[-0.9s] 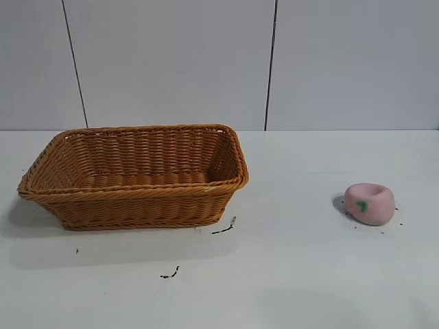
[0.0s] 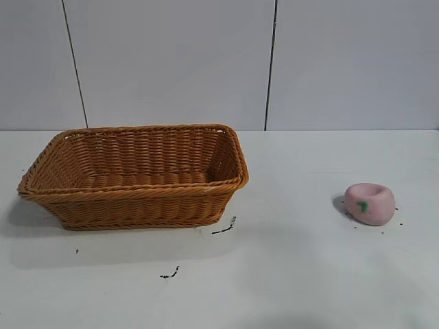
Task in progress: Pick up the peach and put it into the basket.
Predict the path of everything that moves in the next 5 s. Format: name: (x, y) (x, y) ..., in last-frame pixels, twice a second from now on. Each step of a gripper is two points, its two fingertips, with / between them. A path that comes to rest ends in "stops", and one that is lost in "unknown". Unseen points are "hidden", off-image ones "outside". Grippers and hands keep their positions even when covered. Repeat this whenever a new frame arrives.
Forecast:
pink peach with green leaf: (370, 204) (370, 204) (370, 204) (370, 204) (370, 204) (372, 204) (374, 191) (352, 113) (292, 51) (177, 115) (175, 164)
black robot gripper: outside outside (380, 141)/(438, 144) (350, 157)/(417, 161) (339, 195)/(403, 196) (348, 208)/(396, 207) (370, 197)/(388, 186) (348, 120)/(367, 109) (287, 58)/(307, 47) (174, 123)/(185, 114) (155, 173)/(191, 162)

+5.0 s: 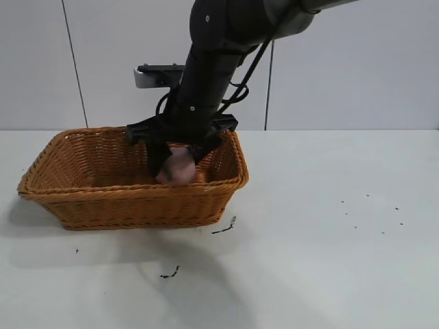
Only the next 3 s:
black robot gripper: (154, 177)/(192, 166) (133, 106)/(193, 99) (241, 80)/(298, 78) (335, 61)/(391, 62) outside outside outside

